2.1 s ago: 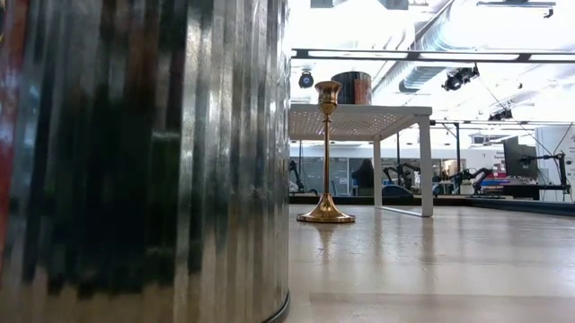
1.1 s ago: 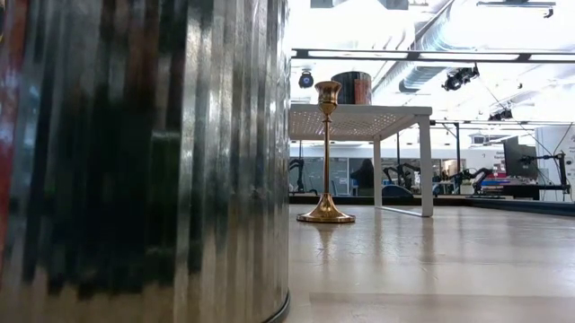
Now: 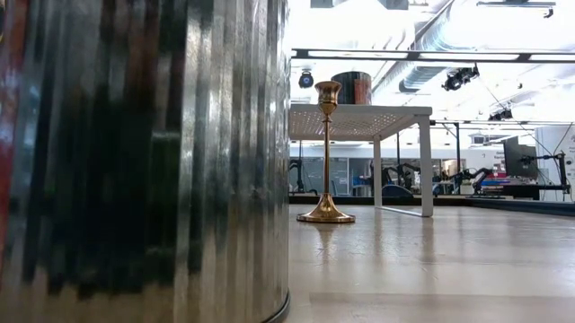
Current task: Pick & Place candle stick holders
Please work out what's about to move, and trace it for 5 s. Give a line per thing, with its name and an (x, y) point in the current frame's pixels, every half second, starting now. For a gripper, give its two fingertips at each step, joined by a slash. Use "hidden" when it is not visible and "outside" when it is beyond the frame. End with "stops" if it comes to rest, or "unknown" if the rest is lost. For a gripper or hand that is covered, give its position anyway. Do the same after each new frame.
ribbed silver candle holder: hidden hidden hidden hidden hidden hidden (325, 2) (367, 11) (379, 42) (370, 73) (368, 74)
robot's right gripper: outside outside outside outside outside outside outside outside/(380, 1) (366, 43)/(389, 58) (354, 80)/(380, 86) (352, 85)/(380, 90)

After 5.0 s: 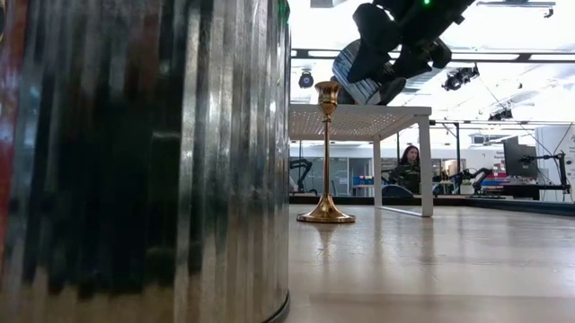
ribbed silver candle holder: (368, 74) (367, 74) (367, 79) (364, 83) stops
robot's right gripper: (352, 85)/(380, 90) (352, 88)/(379, 93) (351, 95)/(378, 100) (351, 103)/(379, 106) (347, 102)/(372, 105) (346, 102)/(372, 107) (349, 110)/(373, 115) (354, 104)/(379, 111) (367, 81)/(390, 99) (406, 39)/(418, 74) outside/(403, 32)

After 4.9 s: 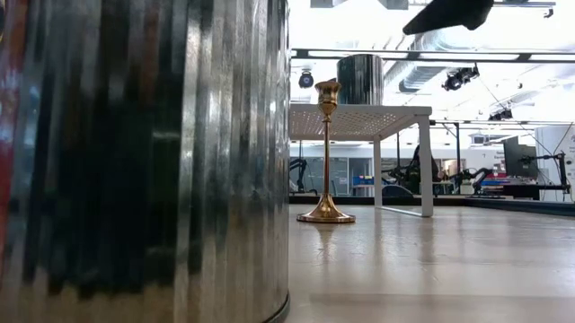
robot's left gripper: outside (226, 2)/outside (216, 35)/outside (221, 37)/outside (213, 43)/outside (210, 45)/outside (209, 45)/outside (213, 42)/outside (232, 22)/outside outside outside
robot's right gripper: outside/(407, 32) (369, 64)/(381, 81) (324, 109)/(341, 112) (312, 107)/(333, 113) (310, 115)/(328, 120) (313, 119)/(323, 122) (318, 120)/(319, 120) (302, 100)/(303, 101) (272, 29)/(272, 31) outside outside

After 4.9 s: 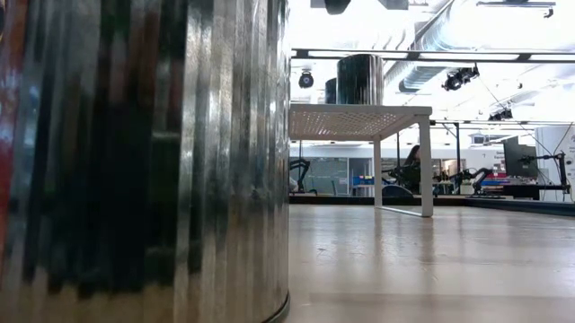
robot's left gripper: outside outside outside outside outside outside outside outside outside (251, 16)/(251, 15) (264, 46)/(264, 45)

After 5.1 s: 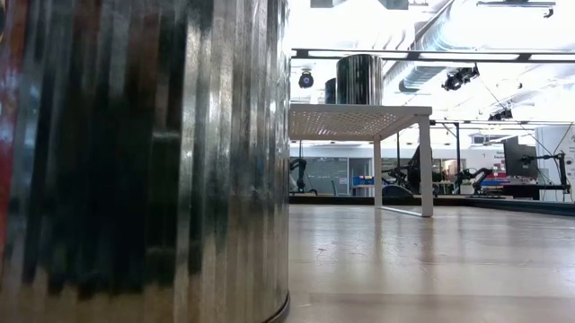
robot's left gripper: (265, 48)/(265, 48) (262, 59)/(262, 58) (260, 64)/(261, 62) (260, 63)/(261, 59) (261, 62)/(262, 58) (261, 63)/(263, 55) (261, 64)/(264, 47) (260, 66)/(264, 45) (261, 62)/(265, 41) (254, 58)/(257, 37) (238, 25)/outside

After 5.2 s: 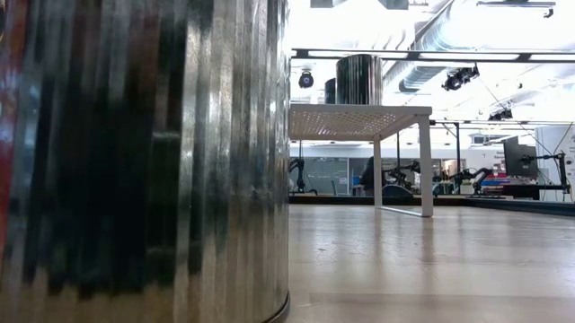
robot's left gripper: (232, 15)/outside (223, 16)/outside (224, 53)/(203, 6) (179, 29)/outside (139, 5)/outside (145, 19)/outside (156, 70)/outside (153, 49)/outside (141, 61)/outside (148, 41)/outside (173, 69)/outside

